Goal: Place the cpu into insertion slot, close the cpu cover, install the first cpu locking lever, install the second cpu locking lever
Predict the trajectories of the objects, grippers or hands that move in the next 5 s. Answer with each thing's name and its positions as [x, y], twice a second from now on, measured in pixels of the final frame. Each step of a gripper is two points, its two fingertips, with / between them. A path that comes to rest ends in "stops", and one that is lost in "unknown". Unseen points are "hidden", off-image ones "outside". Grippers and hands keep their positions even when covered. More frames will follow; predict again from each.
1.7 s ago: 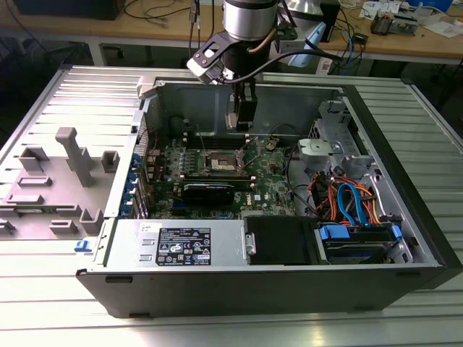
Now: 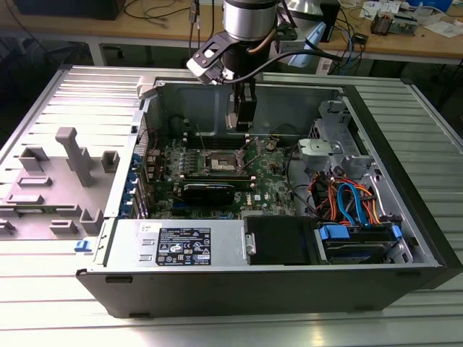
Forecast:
silver square CPU: [237, 121] [237, 123] [236, 125] [234, 127] [231, 129] [229, 134] stops
gripper: [241, 129]/[239, 115] [241, 130]/[239, 115] [240, 132]/[239, 117] [236, 133]/[235, 119] [232, 138]/[231, 123] [231, 142]/[230, 127] stops

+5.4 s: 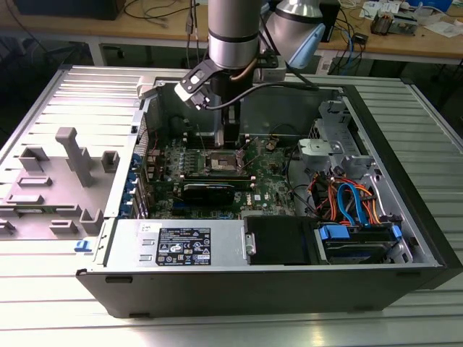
silver square CPU: [226, 139] [225, 143] [225, 147] [224, 152] [224, 155] [223, 158] stops
gripper: [229, 147]/[228, 132] [228, 152]/[227, 137] [228, 157]/[227, 142] [227, 160]/[226, 146] [226, 164]/[225, 149] [225, 165]/[224, 151] stops

